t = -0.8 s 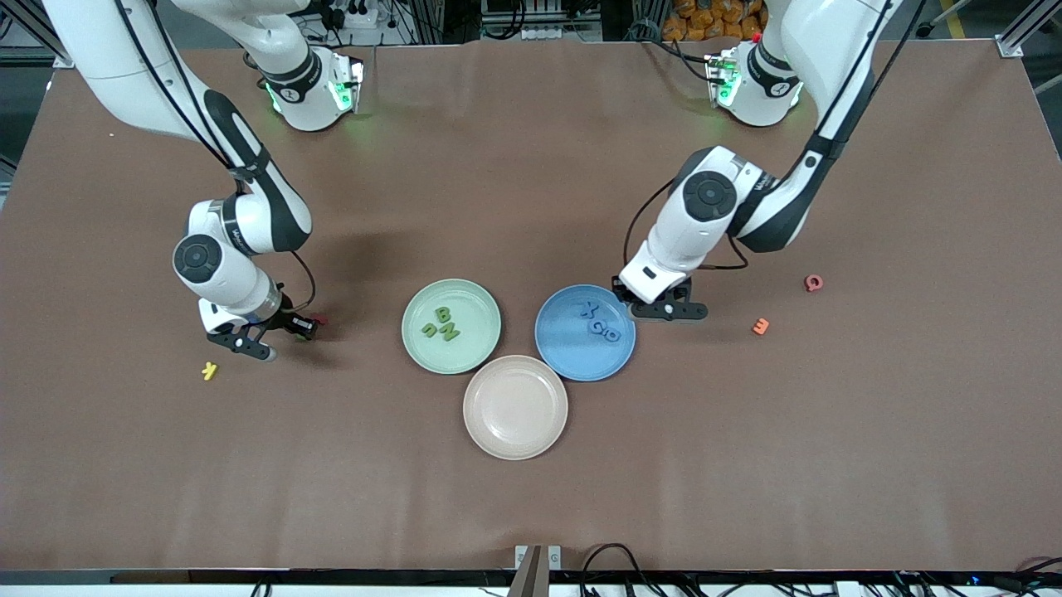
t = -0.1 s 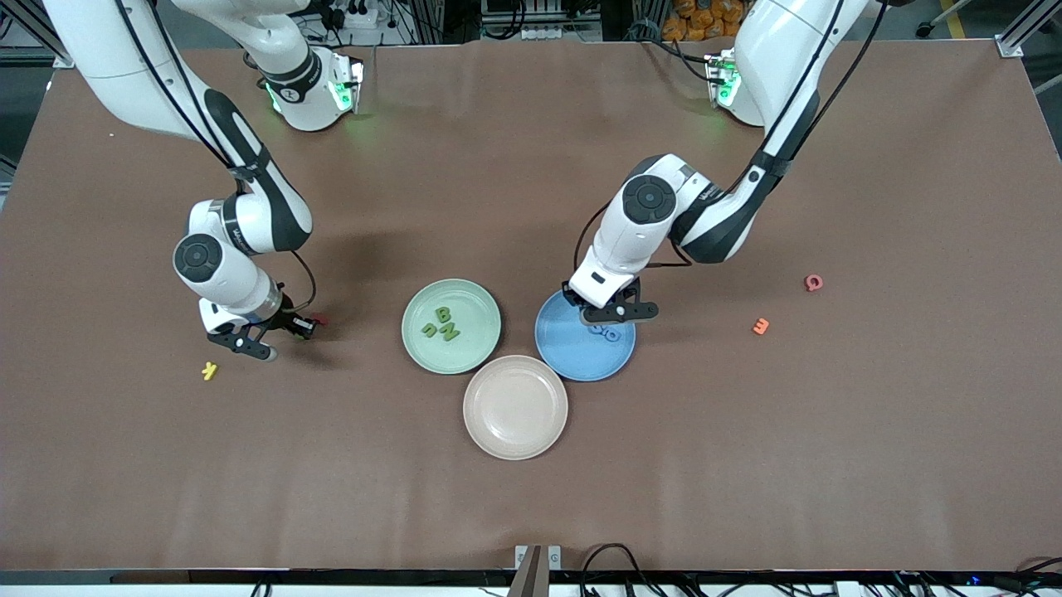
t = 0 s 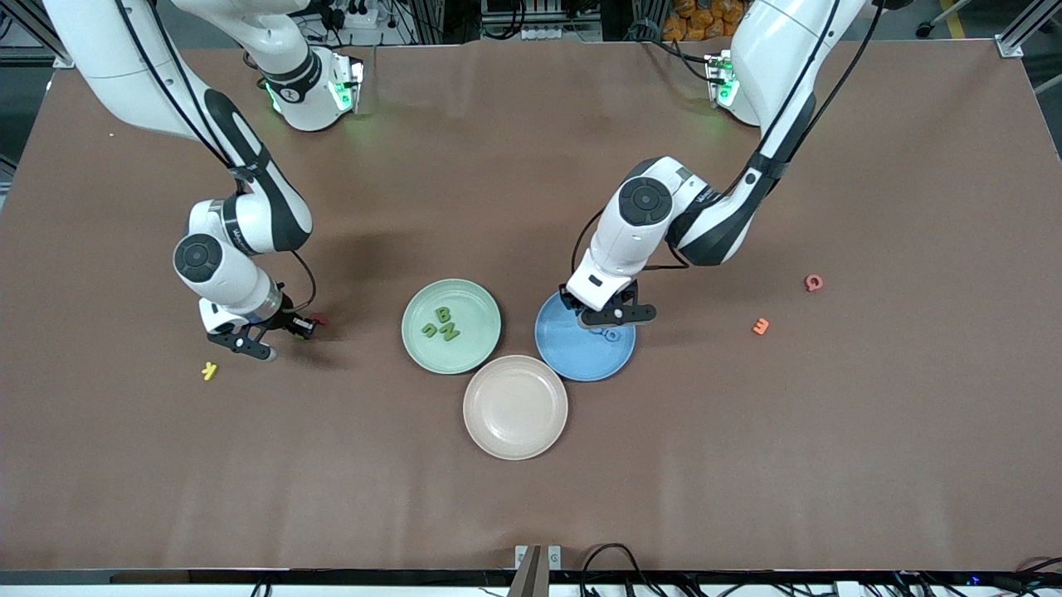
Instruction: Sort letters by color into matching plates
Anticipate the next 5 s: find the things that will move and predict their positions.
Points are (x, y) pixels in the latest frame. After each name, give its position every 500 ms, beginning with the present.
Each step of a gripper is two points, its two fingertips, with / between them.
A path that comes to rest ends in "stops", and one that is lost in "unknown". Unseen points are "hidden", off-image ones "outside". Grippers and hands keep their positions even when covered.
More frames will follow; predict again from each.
robot's left gripper: (577, 312)/(594, 310) (581, 327)/(625, 322) (645, 346)/(691, 344) (717, 355)/(766, 354) (748, 332)/(799, 335) (772, 315)/(825, 314) (806, 291)/(862, 293) (834, 271)/(896, 273) (882, 245)/(947, 243) (903, 229)/(970, 227) (901, 230)/(968, 228)
robot's right gripper: (297, 331)/(307, 334) (288, 331)/(300, 334) (308, 337)/(320, 340) (367, 329)/(379, 333) (420, 309)/(432, 312) (412, 306)/(444, 315) (345, 333)/(388, 339) (258, 353)/(304, 354) (192, 350)/(243, 351) (136, 317)/(194, 319) (78, 260)/(144, 264)

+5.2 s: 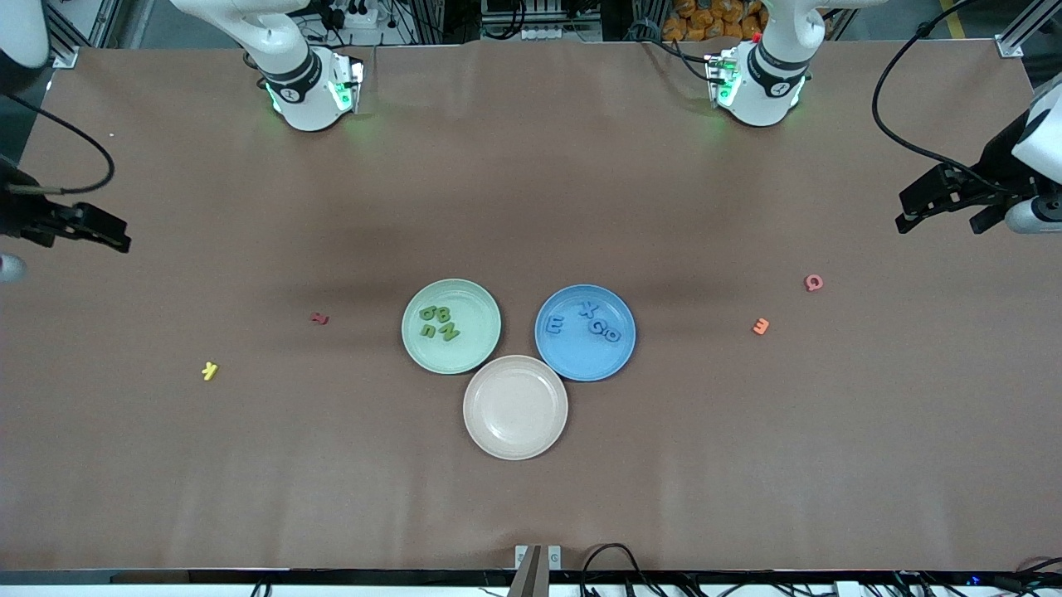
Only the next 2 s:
robot's right gripper: (58, 242)/(126, 246) (30, 209)/(101, 220) (42, 223)/(110, 235) stops

